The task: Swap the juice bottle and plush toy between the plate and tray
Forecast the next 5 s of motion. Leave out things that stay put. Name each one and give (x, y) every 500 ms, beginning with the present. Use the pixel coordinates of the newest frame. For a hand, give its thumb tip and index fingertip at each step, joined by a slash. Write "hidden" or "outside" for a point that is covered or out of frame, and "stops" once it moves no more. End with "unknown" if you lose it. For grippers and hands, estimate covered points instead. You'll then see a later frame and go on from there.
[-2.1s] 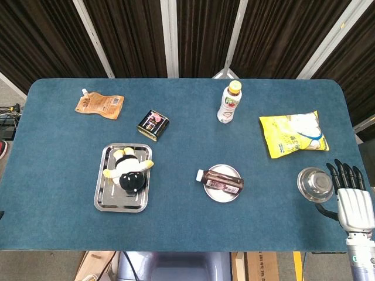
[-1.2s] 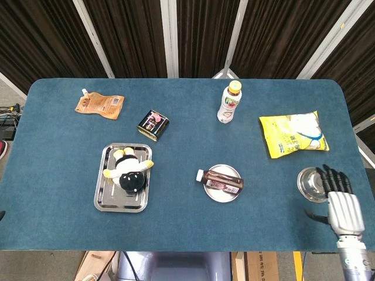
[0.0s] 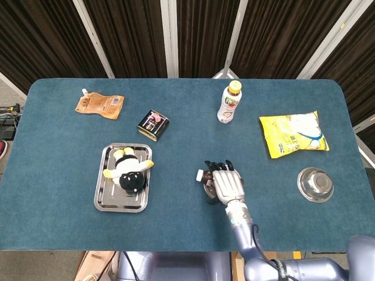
dark juice bottle with white cap: (221, 181) (221, 181) (221, 181) (223, 179) (214, 172) (190, 153) (182, 152) stops
left robot hand: outside outside outside outside outside outside outside (7, 204)/(5, 164) (50, 186)/(48, 146) (96, 183)/(106, 148) (119, 187)/(132, 156)
right robot hand: (209, 202)/(206, 162) (213, 195)/(212, 158) (215, 193)/(213, 165) (218, 189)/(220, 164) (212, 181)/(213, 155) (189, 163)/(188, 137) (195, 165)/(190, 133) (227, 175)/(225, 133) (290, 196)/(297, 153) (307, 205)/(319, 163) (310, 203)/(325, 162)

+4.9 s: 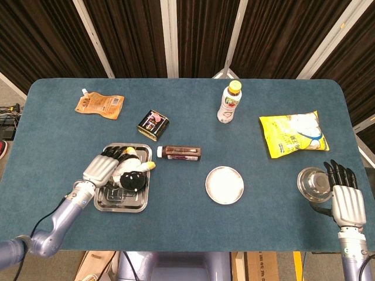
dark juice bottle with white cap: (180, 153) (180, 153) (180, 153) (180, 153) (180, 153) (180, 153) (180, 153) (180, 153) (182, 153) (168, 154) (126, 156)
black and white plush toy: (131, 171) (132, 173) (142, 170) (174, 188) (174, 196) (172, 196) stops
left robot hand: (118, 187)/(131, 155) (124, 182)/(134, 159) (130, 180)/(144, 156) (162, 195)/(177, 173) (163, 203)/(182, 178) (155, 195)/(167, 166) (156, 177)/(163, 144) (175, 168)/(184, 136) (186, 166)/(194, 140) (175, 162)/(181, 142) (135, 163)/(139, 143)
right robot hand: (310, 203)/(325, 162) (309, 203)/(325, 162) (309, 203)/(326, 163) (313, 201)/(332, 162) (315, 203)/(333, 162) (315, 203)/(334, 162) (317, 202)/(335, 163) (319, 201)/(338, 163) (321, 200)/(342, 162) (319, 200)/(340, 162) (315, 202)/(334, 164)

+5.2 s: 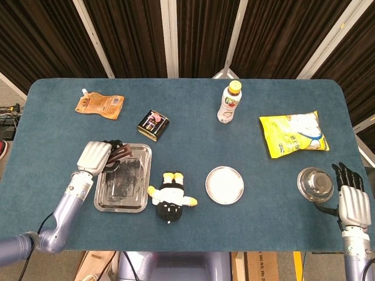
dark juice bottle with white cap: (110, 156) (113, 162) (120, 164) stops
black and white plush toy: (171, 197) (171, 197) (171, 197) (171, 197) (171, 197) (173, 198) (178, 196) (202, 178) (223, 176) (226, 182) (225, 182)
left robot hand: (119, 164)/(122, 144) (119, 172)/(124, 148) (102, 182)/(106, 143) (44, 191)/(33, 151) (22, 196)/(3, 159) (20, 197)/(0, 160) (20, 198)/(0, 160) (21, 196)/(0, 159) (24, 195)/(4, 158) stops
right robot hand: (313, 203)/(332, 164) (315, 204)/(333, 164) (309, 205)/(324, 164) (248, 209)/(239, 169) (191, 222)/(167, 187) (179, 224)/(155, 194) (186, 213)/(168, 187) (208, 197)/(194, 167) (229, 196)/(218, 165) (233, 200)/(220, 167) (257, 195)/(247, 158)

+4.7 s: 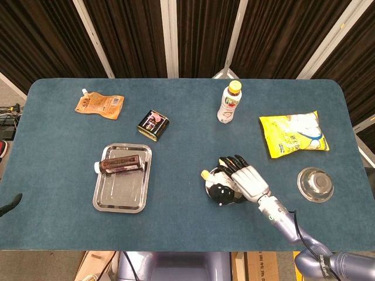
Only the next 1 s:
left robot hand: (21, 194)/(0, 158) (23, 198)/(6, 161) (22, 204)/(9, 167)
right robot hand: (233, 200)/(219, 166) (273, 192)/(265, 153) (298, 195)/(301, 155)

